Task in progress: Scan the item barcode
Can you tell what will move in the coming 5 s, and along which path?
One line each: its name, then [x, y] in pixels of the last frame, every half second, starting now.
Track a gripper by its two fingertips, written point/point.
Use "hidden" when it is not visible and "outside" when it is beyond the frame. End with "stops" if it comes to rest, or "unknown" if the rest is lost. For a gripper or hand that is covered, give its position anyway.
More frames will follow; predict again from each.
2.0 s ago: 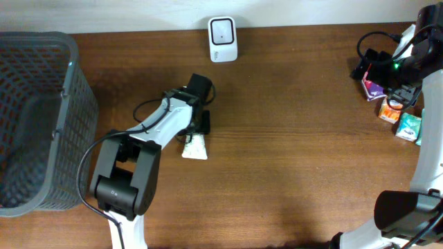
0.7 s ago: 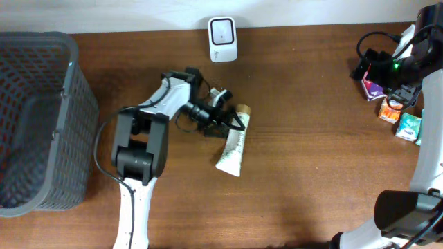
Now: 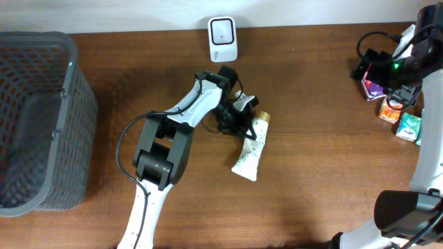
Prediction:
white tube with gold cap: [253, 147] [226, 126] [226, 126] [226, 126] [235, 125] [252, 123] [264, 122] [264, 122] [260, 122] [253, 124] [245, 126]
robot's left gripper: [252, 138]/[258, 138] [219, 107]/[245, 112] [149, 77]/[182, 81] [142, 77]/[175, 79] stops
robot's right gripper: [350, 75]/[385, 92] [350, 75]/[384, 93] [351, 70]/[385, 87] [268, 113]/[297, 120] [250, 114]/[276, 121] [215, 123]/[238, 129] [253, 126]/[277, 125] [234, 126]/[264, 121] [231, 127]/[249, 122] [254, 125]/[261, 121] [225, 119]/[225, 119]

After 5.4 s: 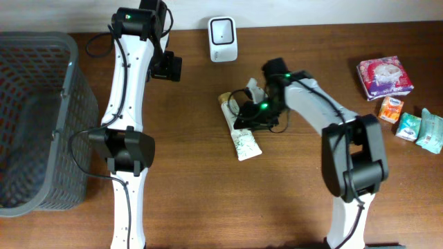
white tube with gold cap: [239, 128] [243, 123] [268, 124] [287, 126] [280, 127] [245, 135] [224, 139] [224, 139] [224, 139] [224, 139] [219, 140]
robot's right gripper: [236, 127]/[247, 129] [240, 122]/[240, 122] [269, 124]/[271, 126] [269, 113]/[301, 116] [273, 127]/[296, 129] [241, 119]/[242, 119] [245, 110]/[271, 117] [245, 111]/[271, 117] [243, 102]/[268, 106] [228, 78]/[252, 76] [226, 128]/[240, 126]

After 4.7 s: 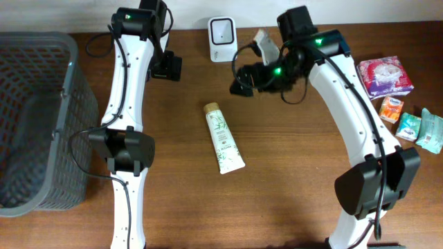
white tube with gold cap: [224, 139] [216, 141] [215, 142] [243, 139] [270, 132] [269, 131] [268, 131] [254, 129] [248, 128] [236, 91] [229, 87]
robot's right gripper: [232, 90]/[258, 88] [219, 136]/[231, 135] [211, 130]/[226, 131] [250, 129]/[268, 128] [266, 133]/[275, 131] [236, 119]/[237, 119] [265, 127]/[291, 132] [256, 138]/[258, 139] [250, 123]/[250, 123] [234, 72]/[234, 72] [224, 83]/[224, 83]

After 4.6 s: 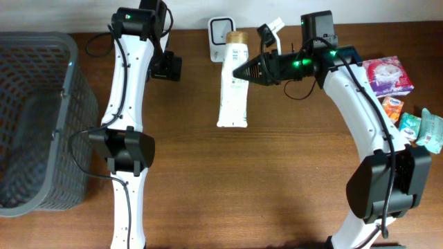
white tube with gold cap: [234, 82] [227, 88] [242, 100] [279, 119] [272, 127] [256, 107] [236, 67] [284, 51] [385, 90] [413, 111] [413, 111]
robot's right gripper: [235, 75]/[235, 75] [224, 83]/[224, 83] [224, 85]/[224, 85] [285, 111]/[285, 111] [244, 121]/[275, 115] [266, 121]/[266, 121] [233, 19]/[233, 19] [232, 41]/[232, 41] [424, 97]/[426, 99] [415, 89]/outside [370, 148]/[409, 171]

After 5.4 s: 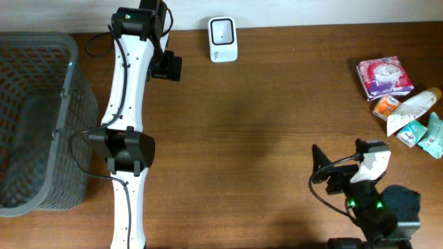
robot's left gripper: [142, 76]/[175, 79] [142, 76]/[175, 79] [142, 76]/[175, 79] [142, 76]/[175, 79] [142, 76]/[175, 79] [164, 101]/[201, 110] [135, 153]/[171, 164] [110, 157]/[147, 156] [106, 160]/[144, 156] stops
robot's right gripper: [314, 146]/[352, 141] [314, 145]/[352, 140] [313, 150]/[349, 148] stops

